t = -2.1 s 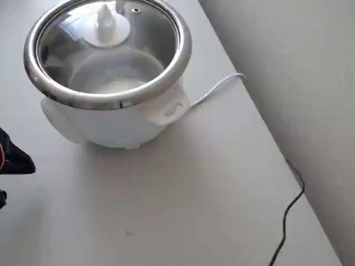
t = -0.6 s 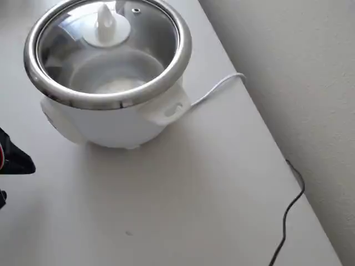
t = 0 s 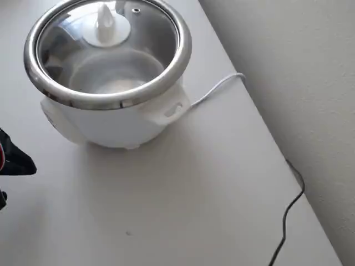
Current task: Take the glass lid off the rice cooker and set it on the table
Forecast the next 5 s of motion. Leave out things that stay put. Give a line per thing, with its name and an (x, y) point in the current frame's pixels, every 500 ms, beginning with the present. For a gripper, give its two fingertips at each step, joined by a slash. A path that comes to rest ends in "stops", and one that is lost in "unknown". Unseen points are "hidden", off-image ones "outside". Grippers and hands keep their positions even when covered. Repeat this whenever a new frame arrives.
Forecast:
glass lid with white handle: (108, 45) (108, 45) (108, 45) (108, 45) (108, 45) (102, 36) (97, 37) (106, 106) (115, 176) (126, 217) (138, 217)
black robot gripper: (36, 169)/(35, 173) outside outside outside (115, 15)/(114, 18) outside outside outside outside (134, 198)/(131, 203) (135, 187)/(128, 199)

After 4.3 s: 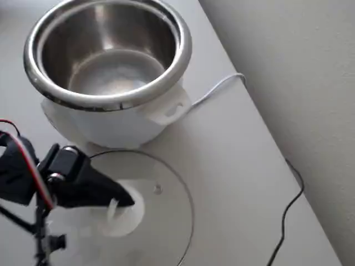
glass lid with white handle: (121, 217) (133, 217) (145, 217) (157, 217) stops
black robot gripper: (134, 202)/(132, 205) (135, 192)/(129, 201) (135, 181)/(126, 196) (136, 171)/(124, 192) (87, 154)/(81, 167) (39, 137)/(37, 142) (31, 143)/(30, 146) (34, 154)/(33, 158) (36, 166)/(35, 170) stops

